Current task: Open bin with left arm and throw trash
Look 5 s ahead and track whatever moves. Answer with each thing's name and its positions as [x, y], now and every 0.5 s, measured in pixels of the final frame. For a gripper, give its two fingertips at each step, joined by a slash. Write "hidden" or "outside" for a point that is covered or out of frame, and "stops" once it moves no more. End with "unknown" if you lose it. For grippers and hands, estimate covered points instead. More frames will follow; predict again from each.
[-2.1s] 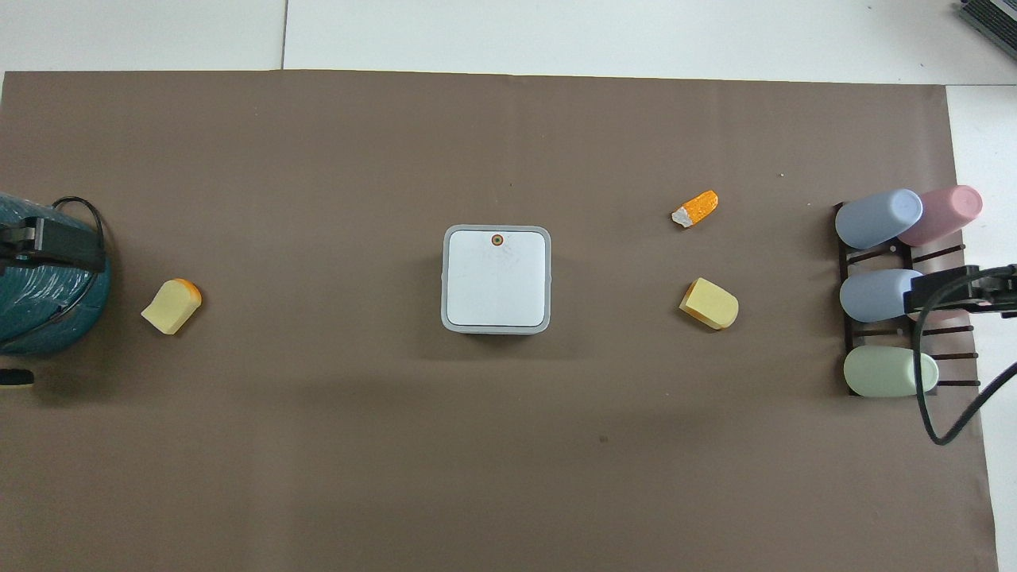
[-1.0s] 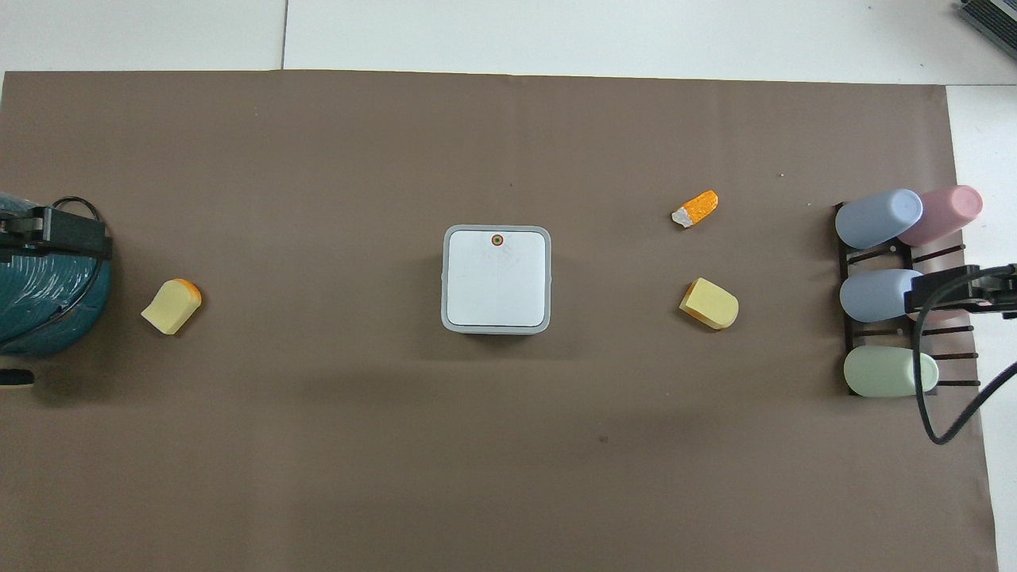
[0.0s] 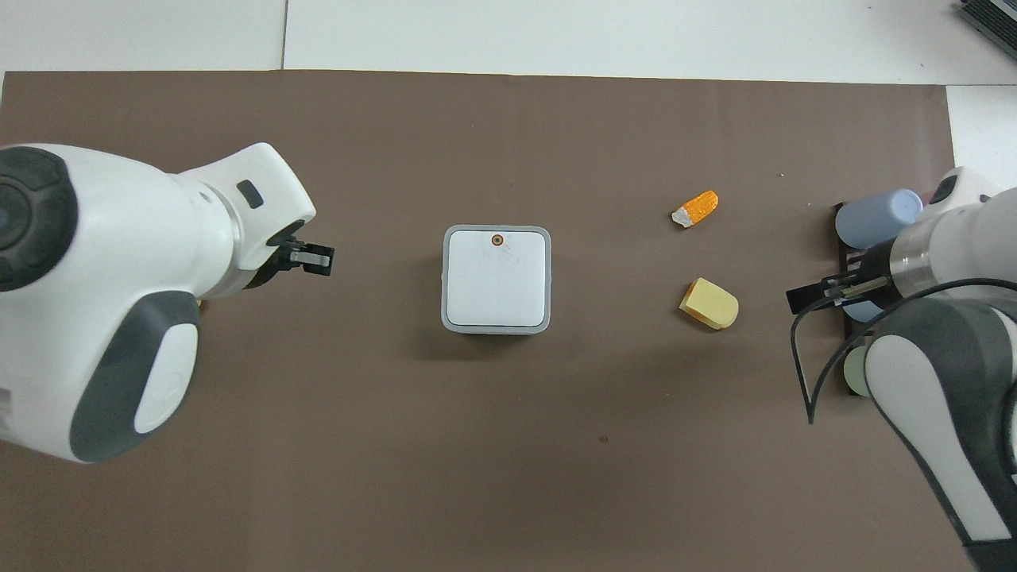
white bin lid: [496, 278] [496, 278] [496, 278] [496, 278] [496, 278] [496, 299] [496, 315] stops
yellow bread chunk: [709, 304] [709, 304] [709, 304] [708, 304] [706, 303] [718, 291] [722, 282] [645, 273] [547, 269] [507, 272] [495, 273]
robot's left gripper: [399, 262]/[398, 262] [458, 228]/[457, 228] [484, 229]/[484, 229] [495, 239]/[495, 239] [489, 255]/[488, 255] [453, 307]/[453, 307] [409, 355]/[408, 355] [340, 335]/[322, 335] [294, 272]/[226, 280] [249, 269]/[186, 271] [220, 286]/[161, 282]
robot's right gripper: [814, 273]/[759, 302] [747, 287]/[704, 321] [740, 294]/[700, 329] [723, 305]/[704, 321] [708, 312]/[704, 315] [754, 298]/[749, 300] [685, 285]/[680, 285] [597, 277]/[592, 279] [540, 272]/[536, 275] [515, 285]/[511, 287] [526, 268]/[500, 287]

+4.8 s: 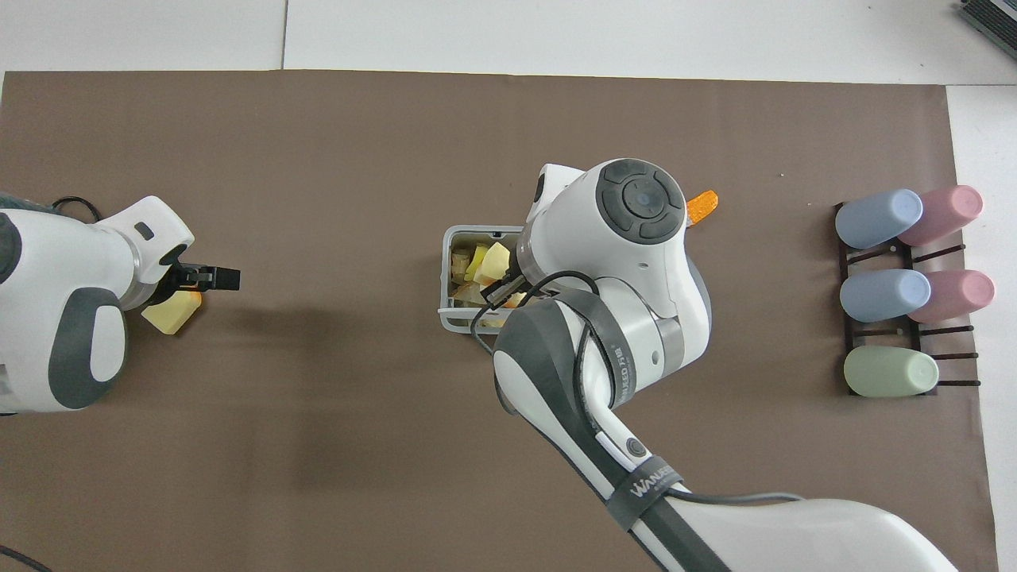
yellow bread chunk: [172, 305] [172, 305] [176, 308] [180, 308] [244, 293] [351, 271] [435, 258] [474, 261] [477, 273] stops
robot's left gripper: [221, 283]/[160, 280] [225, 302]/[169, 297] [205, 306]/[178, 303] [186, 301]/[180, 300] [231, 276]/[224, 276] [373, 254]/[367, 255] [448, 241]/[442, 243] [484, 244]/[472, 248] [521, 242]/[462, 257] [499, 261]/[437, 275] [349, 290]/[273, 295]
robot's right gripper: [516, 280]/[506, 287] [539, 255]/[492, 289] [545, 249]/[495, 285] [657, 196]/[596, 217] [744, 190]/[685, 186] [725, 190]/[681, 161] [722, 211]/[681, 181] [718, 215]/[683, 190] [706, 212]/[690, 201] [707, 208]/[690, 196] [632, 199]/[614, 183]

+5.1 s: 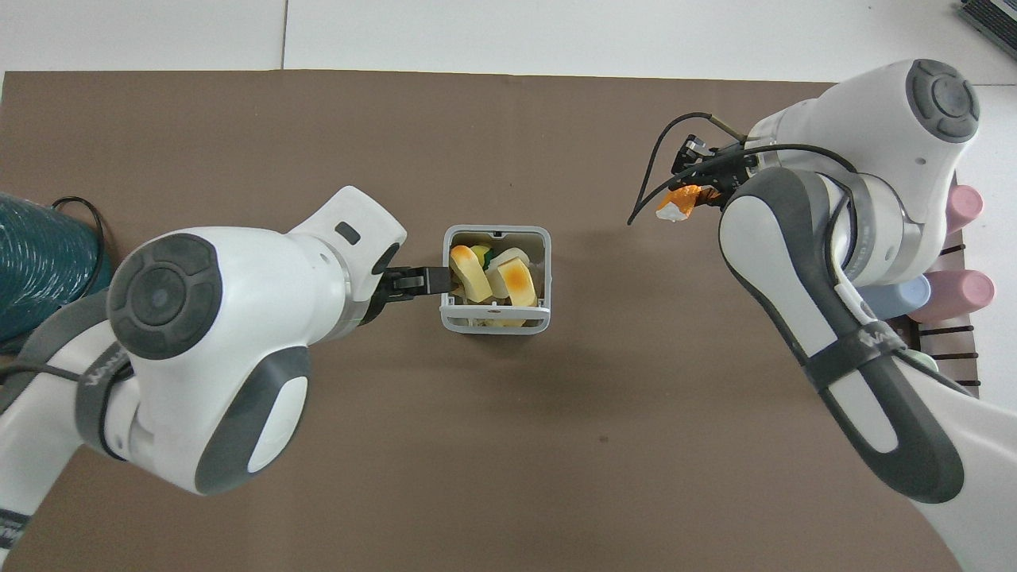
orange scrap with white end: [680, 200] [555, 213] [490, 253] [494, 265] [496, 274] [495, 275] [493, 272] [497, 264] [499, 256] stops
robot's left gripper: [328, 289]/[251, 293] [201, 256]/[116, 252] [146, 226]/[53, 224] [111, 229]/[17, 231] [101, 234]/[7, 231] [94, 240]/[1, 232] stops
robot's right gripper: [609, 202]/[592, 185] [516, 229]/[499, 211] [510, 259]/[494, 242] [513, 273]/[497, 256] [511, 277]/[496, 260] [510, 278]/[496, 261] [508, 276]/[491, 257] [515, 281]/[481, 243] [520, 279]/[474, 232] [550, 243]/[494, 203] [696, 190]/[626, 174]

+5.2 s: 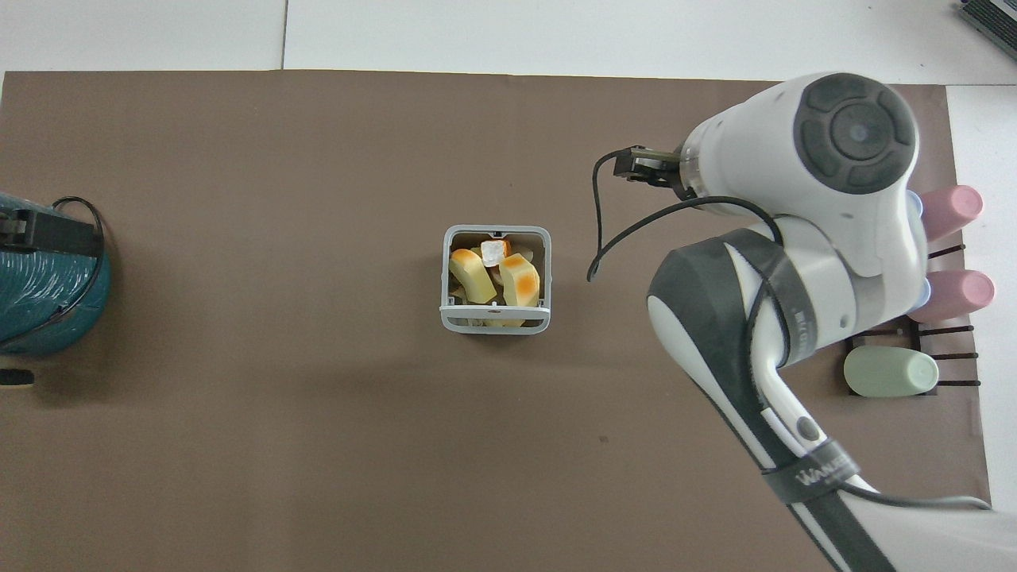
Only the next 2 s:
robot's right gripper: [778, 179]/[704, 169] [934, 208]/[846, 194] [1015, 248]/[923, 234] [998, 272]/[906, 262] [997, 273]/[905, 264]

